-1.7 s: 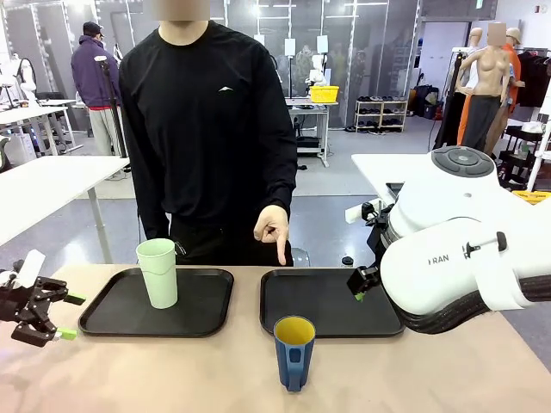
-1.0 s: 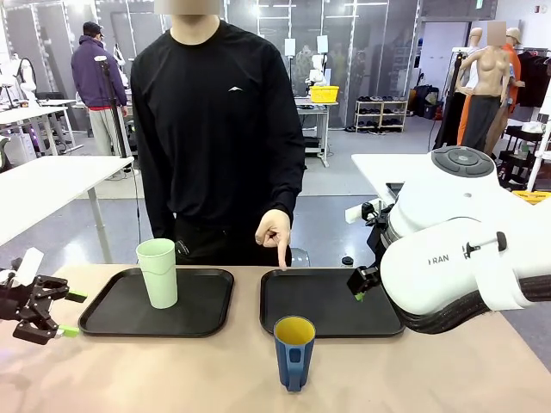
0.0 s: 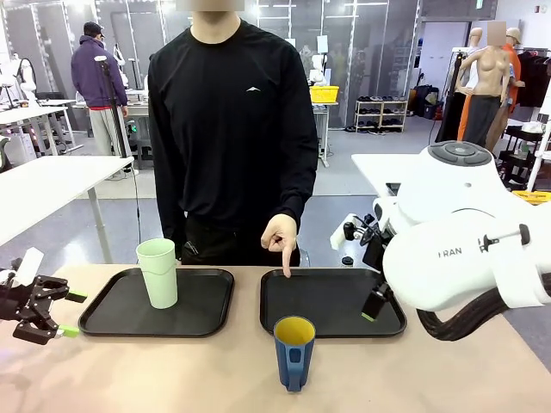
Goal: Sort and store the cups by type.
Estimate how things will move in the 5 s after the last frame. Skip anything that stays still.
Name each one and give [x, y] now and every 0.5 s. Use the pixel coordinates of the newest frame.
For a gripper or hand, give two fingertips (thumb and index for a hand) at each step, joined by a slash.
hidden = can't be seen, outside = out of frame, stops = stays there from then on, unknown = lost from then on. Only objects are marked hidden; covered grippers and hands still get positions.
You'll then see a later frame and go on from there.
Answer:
robot's right gripper: [388, 286]/[368, 315] [400, 296]/[387, 328] [399, 296]/[387, 328] [409, 299]/[405, 333] [376, 288]/[369, 321] [363, 301]/[368, 338] [363, 315]/[369, 353] [349, 318]/[356, 356] [335, 330]/[342, 367] [325, 329]/[331, 365] [314, 326]/[321, 362]

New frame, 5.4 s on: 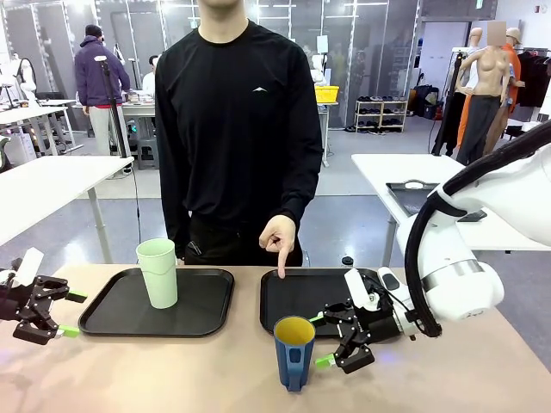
blue mug with yellow interior: [294, 352] [292, 352] [292, 352] [291, 352] [290, 352] [293, 343] [302, 318] [314, 289] [335, 257] stops
hand on the right: [267, 250]/[282, 278] [267, 249]/[282, 276] [267, 249]/[282, 276] [267, 249]/[282, 277] [267, 250]/[283, 277] [274, 251]/[287, 275] [289, 255]/[298, 268] [301, 258]/[306, 262] [302, 260]/[307, 262] stops
robot's right gripper: [307, 328]/[314, 363] [298, 331]/[305, 366] [292, 335]/[300, 371] [280, 338]/[288, 374] [276, 344]/[282, 375] [273, 354]/[276, 368] [278, 333]/[283, 359] [298, 282]/[303, 305] [317, 250]/[322, 272] [321, 246]/[326, 265] [320, 248]/[325, 267]

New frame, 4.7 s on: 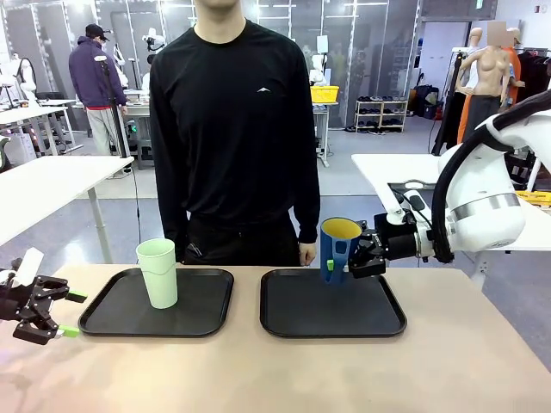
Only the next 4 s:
blue mug with yellow interior: [339, 250] [336, 257] [333, 271] [331, 279] stops
robot's right gripper: [321, 245]/[326, 265] [318, 254]/[323, 272] [319, 267]/[322, 283] [318, 275]/[321, 291] [318, 277]/[321, 293] [320, 276]/[323, 296] [324, 276]/[328, 297] [337, 280]/[341, 300] [347, 279]/[352, 300]

